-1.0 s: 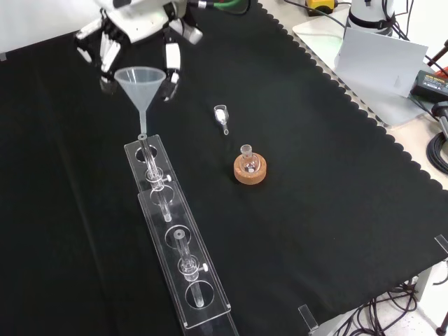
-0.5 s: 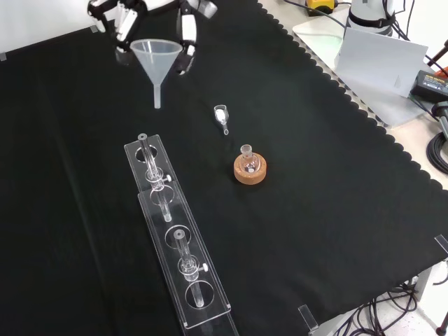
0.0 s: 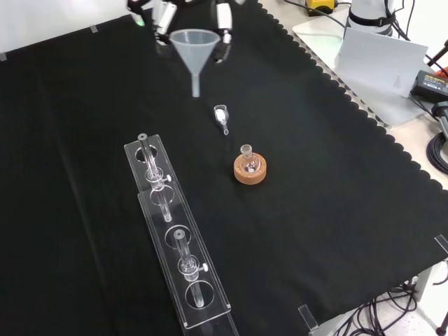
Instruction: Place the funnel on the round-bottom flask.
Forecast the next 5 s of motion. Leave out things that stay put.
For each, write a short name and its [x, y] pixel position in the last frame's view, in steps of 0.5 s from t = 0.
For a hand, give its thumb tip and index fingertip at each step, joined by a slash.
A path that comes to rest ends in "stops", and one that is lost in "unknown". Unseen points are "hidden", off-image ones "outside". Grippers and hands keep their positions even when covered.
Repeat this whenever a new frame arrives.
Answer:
translucent plastic funnel: [195, 53] [233, 63] [243, 81] [248, 97] [247, 106] [242, 109] [240, 119] [240, 121] [238, 116] [235, 107] [234, 105]
white five-fingered robot hand: [218, 60]/[164, 52] [255, 67]/[204, 66] [264, 85]/[215, 85] [268, 101]/[222, 105] [267, 110]/[221, 117] [262, 113]/[217, 120] [261, 124]/[214, 129] [261, 126]/[214, 132] [258, 120]/[211, 125] [255, 111]/[209, 115] [254, 109]/[208, 113]

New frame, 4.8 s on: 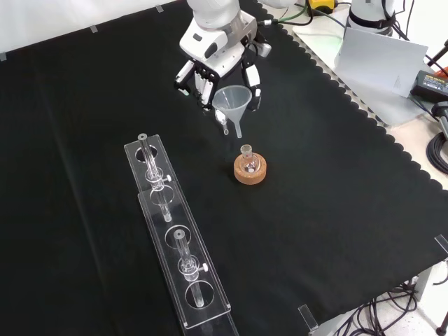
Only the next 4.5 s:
translucent plastic funnel: [232, 104] [235, 106] [237, 110] [238, 113] [238, 115] [240, 119] [244, 126] [250, 141] [254, 147] [253, 139]
white five-fingered robot hand: [253, 108]/[206, 112] [255, 111]/[209, 114] [257, 114]/[211, 118] [258, 117]/[211, 121] [258, 120]/[211, 124] [260, 123]/[213, 128] [265, 131]/[218, 138] [271, 145]/[224, 154] [274, 149]/[228, 161] [273, 142]/[227, 152]

